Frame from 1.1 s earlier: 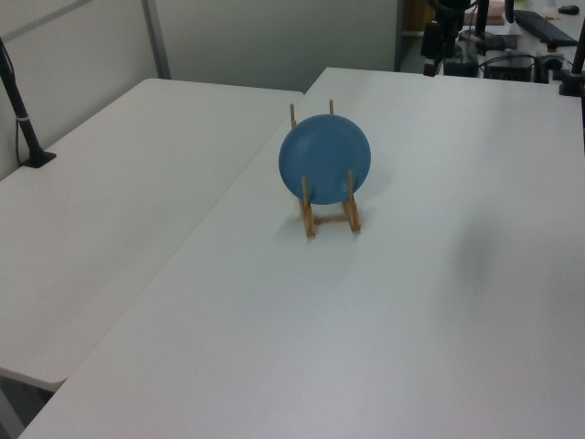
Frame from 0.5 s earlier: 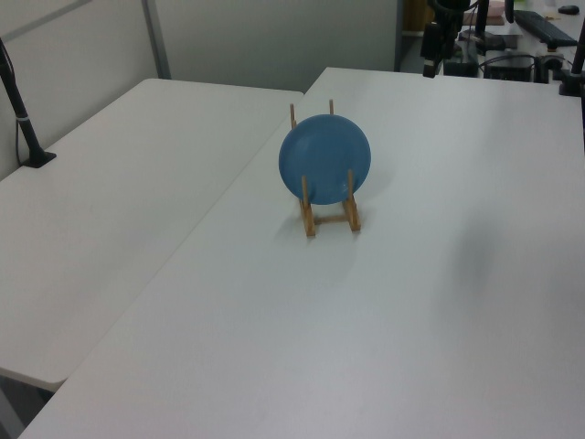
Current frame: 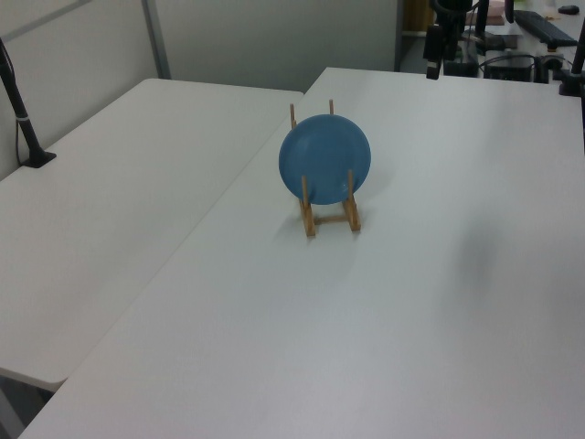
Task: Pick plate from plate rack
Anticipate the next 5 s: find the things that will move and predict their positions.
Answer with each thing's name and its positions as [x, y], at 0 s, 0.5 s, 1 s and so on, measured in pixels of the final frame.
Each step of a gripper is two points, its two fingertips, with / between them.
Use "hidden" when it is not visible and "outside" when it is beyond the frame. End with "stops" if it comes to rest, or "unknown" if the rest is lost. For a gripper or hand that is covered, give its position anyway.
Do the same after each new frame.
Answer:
blue plate: [324, 159] [324, 159] [324, 159] [324, 159] [323, 159] [318, 154] [327, 131] [370, 110] [437, 108] [453, 149] [450, 175]
gripper: [448, 60]/[433, 78] [439, 58]/[435, 77] [388, 58]/[382, 79] [356, 96]/[346, 120] [348, 120]/[340, 137] [344, 127]/[342, 130] [348, 98]/[347, 100] [394, 73]/[393, 75] [451, 72]/[451, 73] [465, 131]/[465, 132] [455, 155]/[455, 155]

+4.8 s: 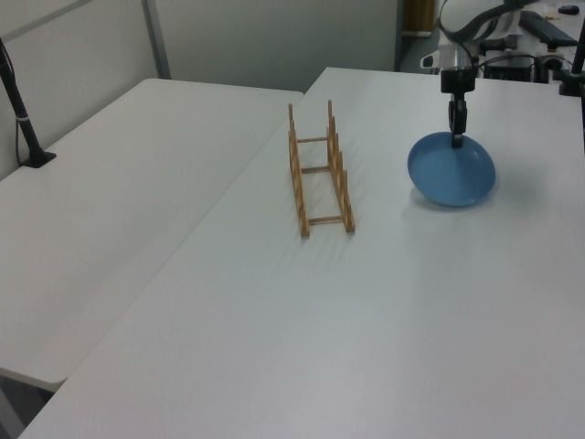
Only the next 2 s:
blue plate: [452, 169] [449, 182] stops
gripper: [457, 148]/[457, 149] [453, 160]/[455, 163] [446, 122]/[444, 130] [450, 58]/[431, 66] [461, 44]/[440, 59]

